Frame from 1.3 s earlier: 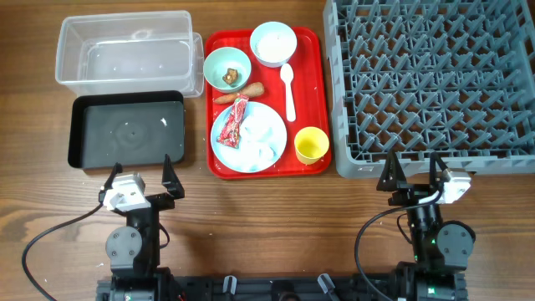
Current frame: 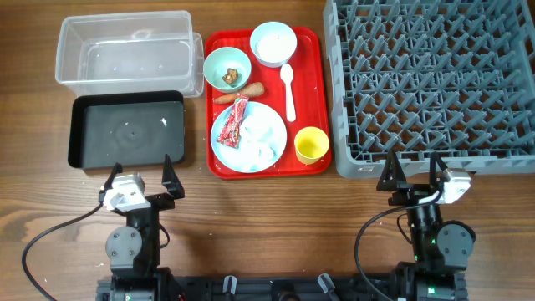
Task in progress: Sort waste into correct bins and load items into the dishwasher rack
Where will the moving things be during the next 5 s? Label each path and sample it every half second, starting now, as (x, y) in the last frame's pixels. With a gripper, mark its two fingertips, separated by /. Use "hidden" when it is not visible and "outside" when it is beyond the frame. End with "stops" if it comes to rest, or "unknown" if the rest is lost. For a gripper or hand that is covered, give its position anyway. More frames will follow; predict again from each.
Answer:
red candy wrapper: (232, 122) (232, 122) (232, 122) (232, 122) (232, 122) (232, 122) (232, 122) (232, 122) (232, 122) (232, 125) (236, 136)
robot's left gripper: (121, 164)/(165, 156) (121, 164)/(165, 156) (121, 164)/(165, 156) (121, 164)/(165, 156) (121, 164)/(165, 156) (120, 163)/(165, 155) (126, 121)/(174, 121) (190, 53)/(235, 63) (244, 99)/(279, 113) (235, 123)/(267, 137) (246, 135)/(247, 136)
robot's right gripper: (392, 150)/(432, 153) (392, 150)/(432, 153) (392, 150)/(432, 153) (392, 150)/(432, 153) (392, 150)/(432, 153) (393, 148)/(435, 148) (403, 130)/(452, 124) (396, 82)/(442, 79) (383, 91)/(422, 95) stops

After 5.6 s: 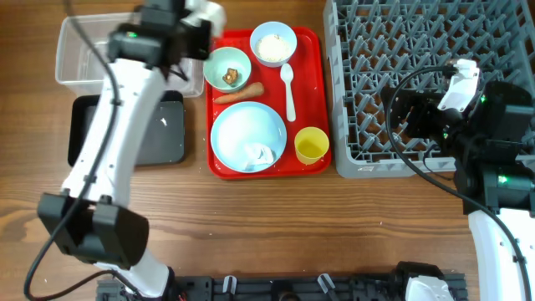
crumpled white napkin: (257, 155) (257, 155) (257, 155) (257, 155) (257, 155) (256, 154) hidden (147, 67) hidden (147, 67) (147, 67)
robot's left gripper: (197, 34)/(197, 34) (126, 40)/(168, 37) (203, 93)/(238, 100) (240, 137)/(265, 149) (250, 143)/(258, 147) (255, 149)/(255, 149) (205, 36)/(205, 36) (129, 47)/(169, 42) (179, 40)/(222, 43) (241, 61)/(265, 71) (252, 71)/(259, 73)

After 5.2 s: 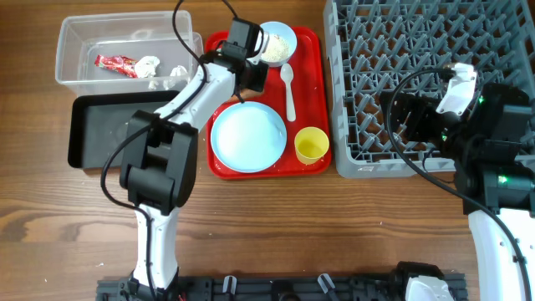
green bowl: hidden hidden (196, 97) (150, 111) (130, 109) (149, 81) (176, 55) (221, 40) (221, 51) (226, 63) (230, 72)
brown food scrap: hidden hidden (189, 106) hidden hidden hidden hidden (85, 156) stops
robot's left gripper: (251, 73)/(259, 75) (253, 73)/(253, 73) (219, 87)/(219, 87) (154, 101)/(154, 101) (111, 110)/(111, 110) (102, 101)/(102, 101) (210, 35)/(210, 35) (245, 63)/(245, 63) (247, 45)/(247, 45) (253, 72)/(254, 73) (258, 51)/(276, 59)

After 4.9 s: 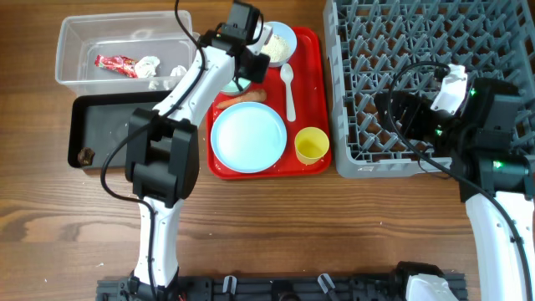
light blue bowl: (273, 44) hidden hidden hidden hidden (209, 84) (172, 115) (160, 122) (137, 111) (131, 104) (136, 101)
white rice: (273, 47) hidden hidden hidden hidden hidden (166, 118) (152, 133) (132, 138) (124, 140) (124, 140)
robot's left gripper: (250, 66)/(265, 72) (282, 52)/(298, 65) (287, 58)/(294, 64) (290, 63)/(291, 64) (303, 55)/(304, 55) (220, 89)/(220, 89) (192, 111)/(192, 111) (163, 108)/(163, 108) (129, 93)/(129, 93) (120, 81)/(120, 81) (130, 81)/(130, 81)

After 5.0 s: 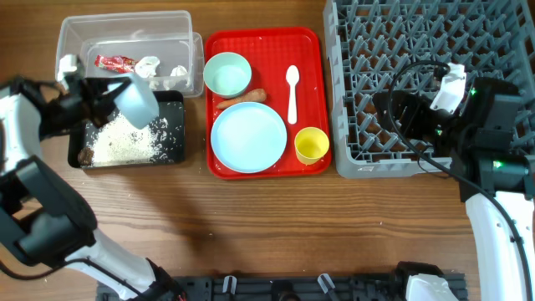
light blue bowl: (136, 101) hidden hidden (279, 61) stops
yellow cup: (311, 145) (311, 145) (311, 145) (311, 145) (311, 145) (311, 145) (298, 96) (284, 55) (288, 58) (299, 62) (348, 66)
robot's left gripper: (130, 81)/(130, 81) (238, 48)/(238, 48) (285, 42)/(285, 42) (288, 62)/(299, 71) (274, 75)/(296, 88) (288, 131)/(311, 142) (292, 130)/(292, 130) (273, 58)/(273, 58) (279, 64)/(279, 64) (279, 68)/(280, 63) (256, 68)/(263, 64)
robot's right gripper: (375, 97)/(410, 105) (374, 100)/(409, 108) (372, 100)/(406, 110) (372, 102)/(405, 111) (372, 102)/(405, 111) (371, 102)/(405, 112) (369, 96)/(401, 103) (312, 75)/(326, 48) (290, 79)/(293, 48) (294, 75)/(295, 52) (361, 55)/(367, 56)

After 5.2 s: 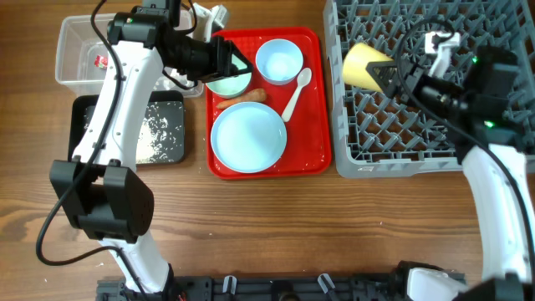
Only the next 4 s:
yellow cup: (368, 68) (409, 115) (400, 126) (392, 137) (387, 143) stops
robot's left gripper: (240, 71)/(252, 68) (222, 70)/(239, 68) (221, 70)/(238, 68) (218, 70)/(237, 68) (210, 66)/(229, 65) (228, 72)/(248, 73) (203, 65)/(225, 63) (167, 43)/(201, 38) (151, 45)/(194, 35)
robot's right gripper: (369, 67)/(382, 73) (405, 108)/(434, 116) (386, 129)/(414, 136) (355, 100)/(388, 104) (280, 66)/(311, 67) (278, 64)/(309, 65) (282, 61)/(303, 67) (292, 63)/(308, 68) (297, 67)/(302, 68)

